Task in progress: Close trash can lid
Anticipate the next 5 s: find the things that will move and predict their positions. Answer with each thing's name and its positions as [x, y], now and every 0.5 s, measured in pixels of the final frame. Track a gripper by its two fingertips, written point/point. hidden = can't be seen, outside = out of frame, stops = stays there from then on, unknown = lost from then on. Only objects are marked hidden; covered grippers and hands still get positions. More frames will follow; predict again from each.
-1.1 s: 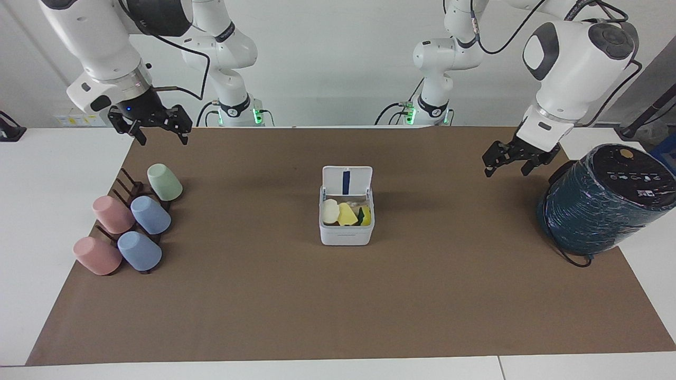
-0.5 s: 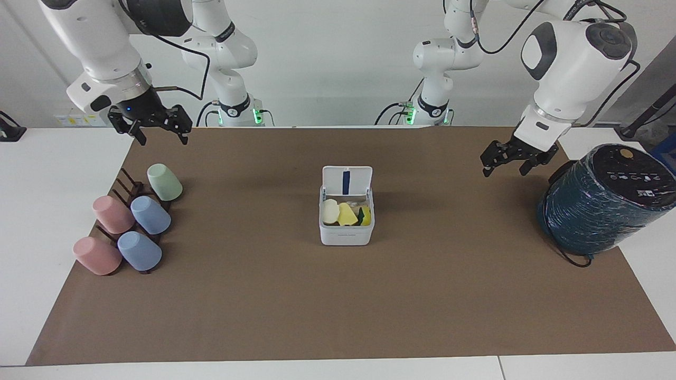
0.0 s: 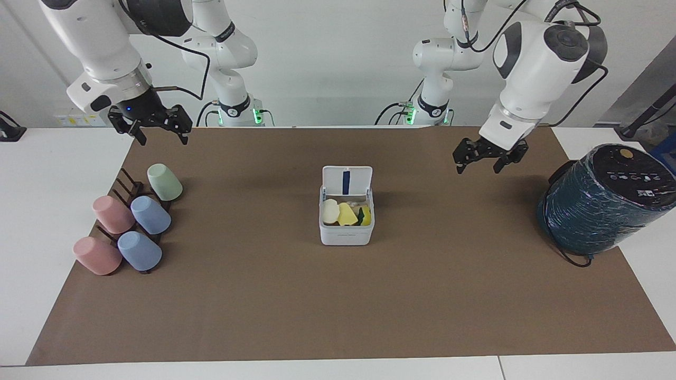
white trash can lid: [346, 180] [346, 180] [346, 180] [346, 181] [346, 188] [346, 195] [346, 203] stops
robot's left gripper: [460, 171]/[495, 170] [410, 158]/[423, 158] [380, 153]/[380, 153] [359, 159]/[359, 159] [350, 183]/[350, 183] [348, 198]/[349, 199] [346, 209]/[346, 209] [345, 212]/[346, 212] [345, 212]/[346, 212] [391, 207]/[392, 206] [473, 183]/[474, 183]

